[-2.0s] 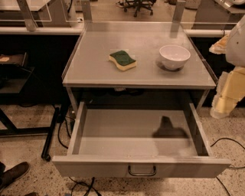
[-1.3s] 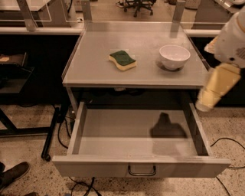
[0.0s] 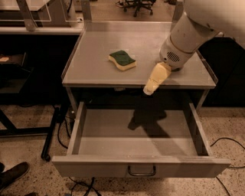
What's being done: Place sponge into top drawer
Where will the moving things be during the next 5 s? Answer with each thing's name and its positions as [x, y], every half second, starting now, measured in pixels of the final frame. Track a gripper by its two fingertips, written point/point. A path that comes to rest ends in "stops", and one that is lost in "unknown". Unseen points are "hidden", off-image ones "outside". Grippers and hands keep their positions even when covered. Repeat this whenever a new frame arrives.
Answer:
robot gripper with yellow fingers: [147, 92]/[165, 51] [143, 89]/[161, 51] [131, 81]/[150, 48] [128, 79]/[148, 47] [122, 75]/[143, 46] [117, 68]/[138, 42] [114, 68]/[136, 44] [111, 66]/[133, 44] [109, 68]/[135, 47] [114, 68]/[132, 52] [119, 67]/[129, 58]

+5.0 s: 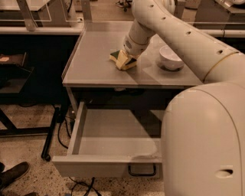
green and yellow sponge: [123, 60] [124, 59] [125, 56] [124, 63] [126, 73] [127, 85] [125, 96] [124, 119] [123, 124] [122, 130] [121, 133]
robot gripper with yellow fingers: [119, 67]/[129, 58] [120, 67]/[130, 57] [122, 65]/[132, 54] [123, 73]/[132, 60] [125, 84]/[134, 70] [126, 97]/[135, 82] [124, 107]/[133, 93] [123, 130]/[131, 117] [122, 135]/[131, 122] [120, 140]/[129, 128] [119, 143]/[128, 131]

